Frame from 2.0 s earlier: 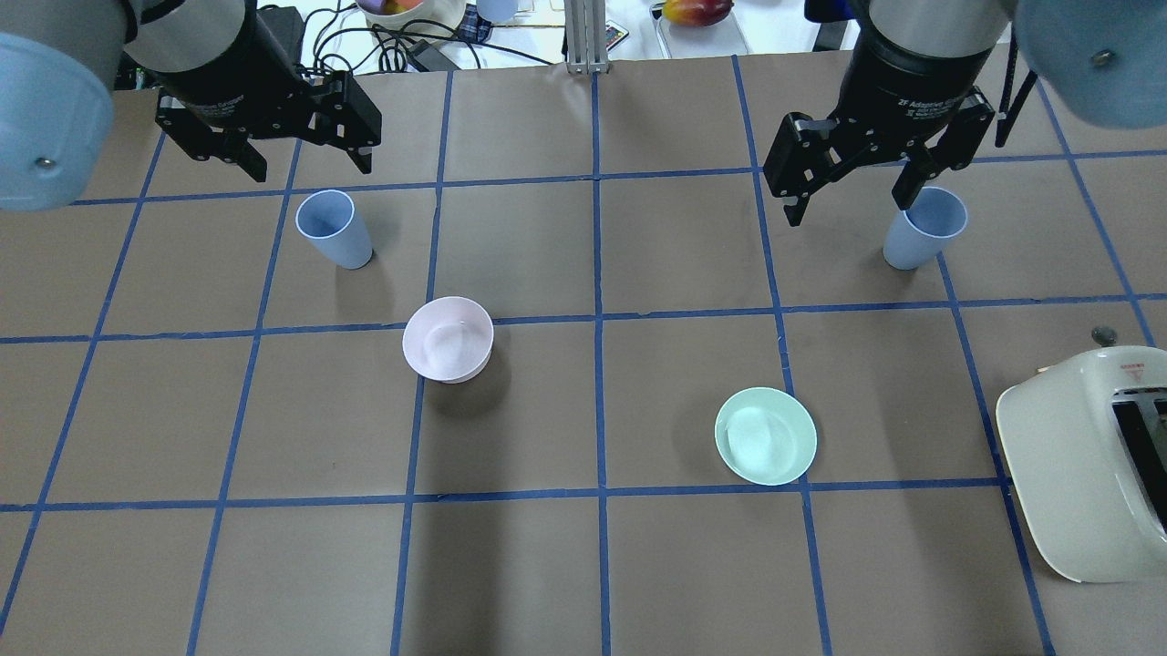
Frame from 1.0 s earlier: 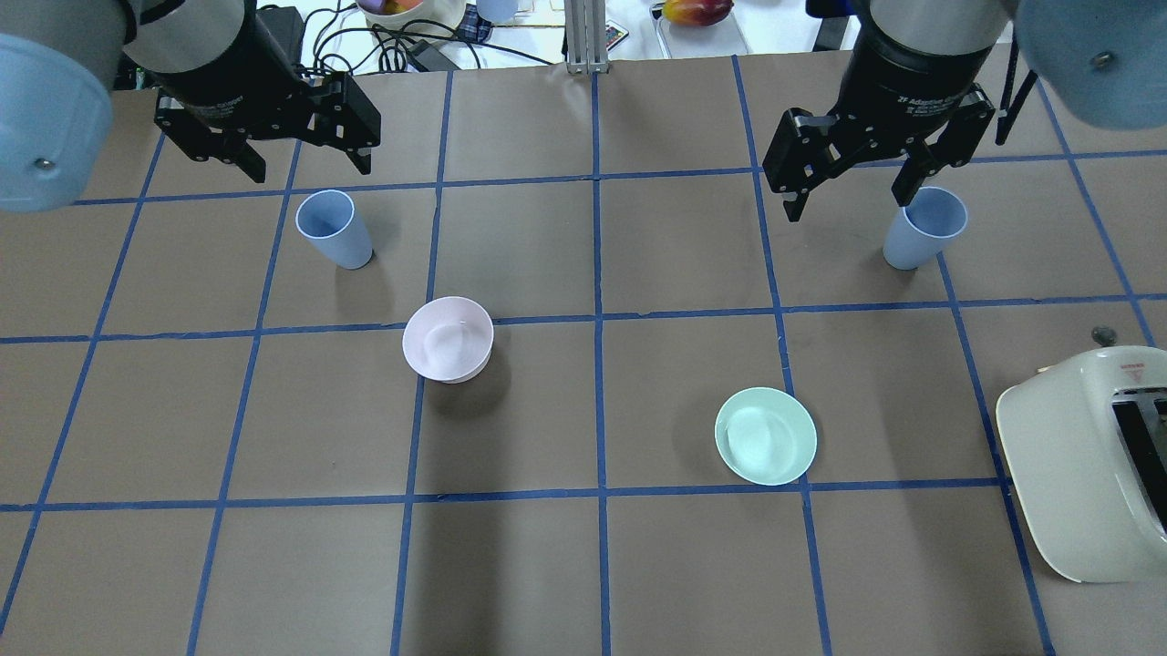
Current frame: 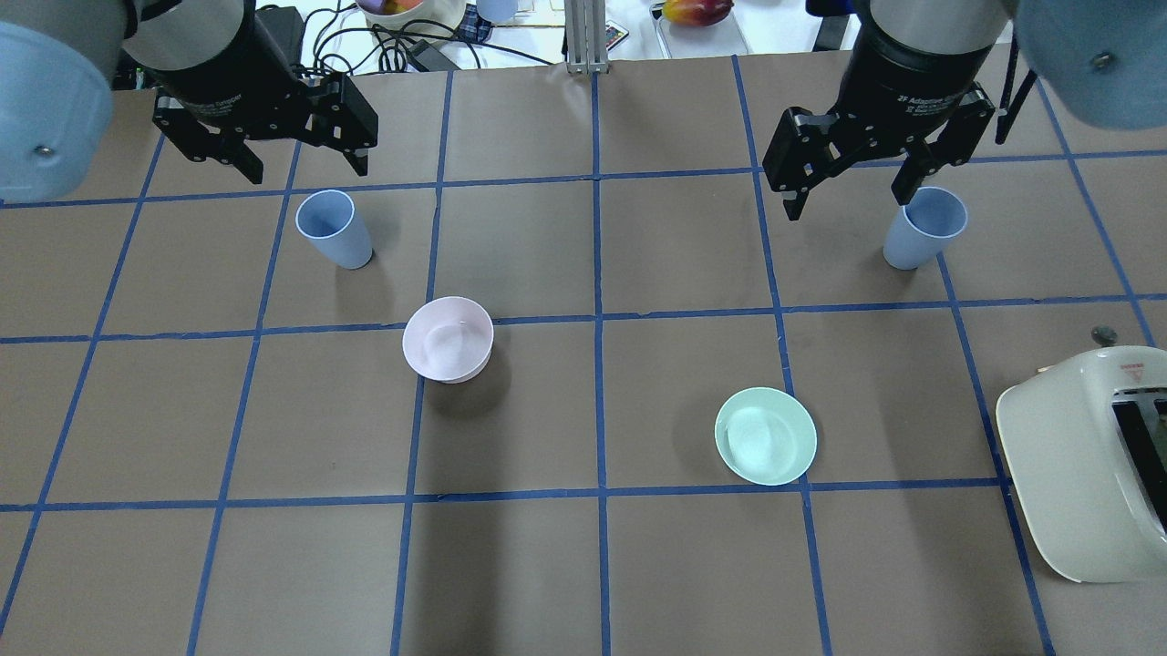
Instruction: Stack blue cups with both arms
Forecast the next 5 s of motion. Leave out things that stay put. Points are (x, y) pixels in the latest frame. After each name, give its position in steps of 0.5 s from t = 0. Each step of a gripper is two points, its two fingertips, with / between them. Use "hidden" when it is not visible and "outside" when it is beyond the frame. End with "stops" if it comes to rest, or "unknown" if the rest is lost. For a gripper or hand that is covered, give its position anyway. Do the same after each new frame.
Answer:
blue cup: (334, 228) (334, 228) (334, 228) (334, 228) (335, 228) (337, 220) (410, 203) (520, 212) (580, 213) (590, 201) (591, 197)
robot's left gripper: (270, 180)/(363, 172) (303, 201)/(382, 194) (310, 193)/(376, 191) (323, 208)/(384, 207) (345, 210)/(369, 210) (366, 197)/(369, 197) (456, 172)/(458, 172) (566, 194)/(569, 193) (601, 188)/(604, 187) (610, 178)/(613, 177) (577, 162)/(620, 146)
robot's right gripper: (793, 212)/(893, 199) (846, 195)/(944, 189) (913, 149)/(1004, 145) (960, 135)/(1039, 124) (972, 155)/(1042, 142) (966, 177)/(1034, 167) (954, 201)/(1017, 191) (947, 214)/(1008, 204) (948, 227)/(996, 220) (974, 244)/(980, 243) (995, 236)/(1001, 236)

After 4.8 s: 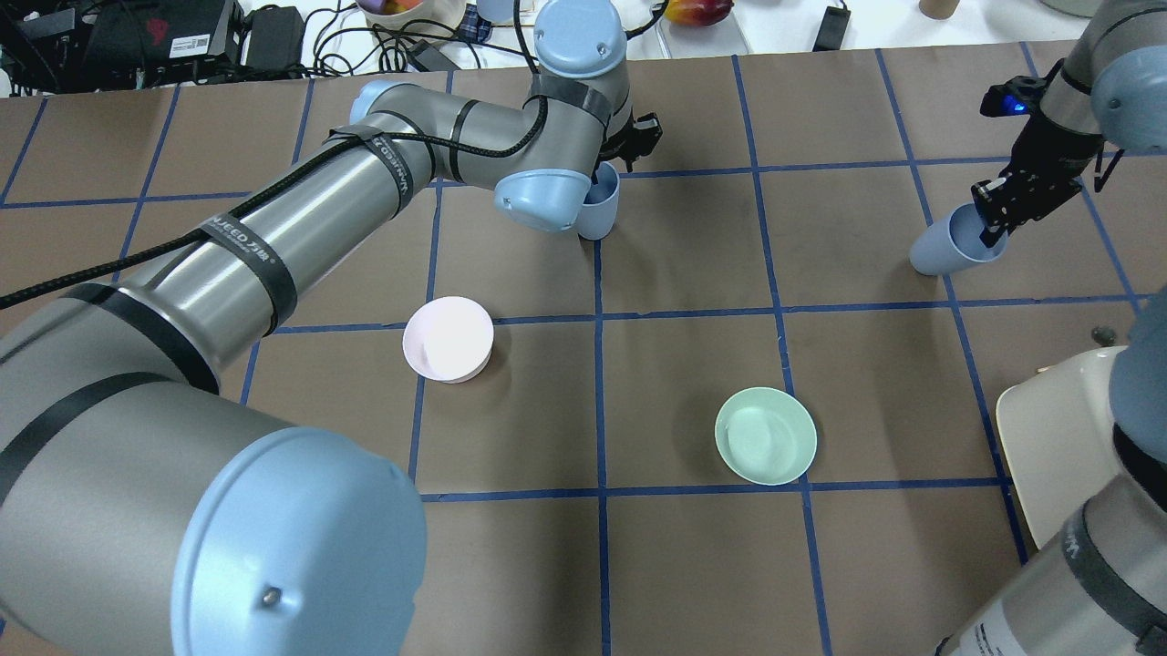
blue cup: (959, 239) (918, 212) (844, 181) (714, 151) (633, 137) (613, 137) (597, 141) (593, 151) (591, 170) stops
robot's left gripper: (597, 172)/(621, 164) (512, 162)/(580, 138) (381, 197)/(472, 187) (333, 249)/(428, 243) (325, 209)/(419, 201) (318, 193)/(413, 183) stops
robot's right gripper: (987, 242)/(993, 241) (997, 229)/(1003, 229) (875, 190)/(882, 191) (731, 172)/(737, 175) (645, 158)/(650, 162) (619, 153)/(623, 157) (612, 162)/(616, 166) (609, 171)/(612, 175) (604, 171)/(615, 183) (607, 128)/(657, 174) (680, 110)/(757, 135)

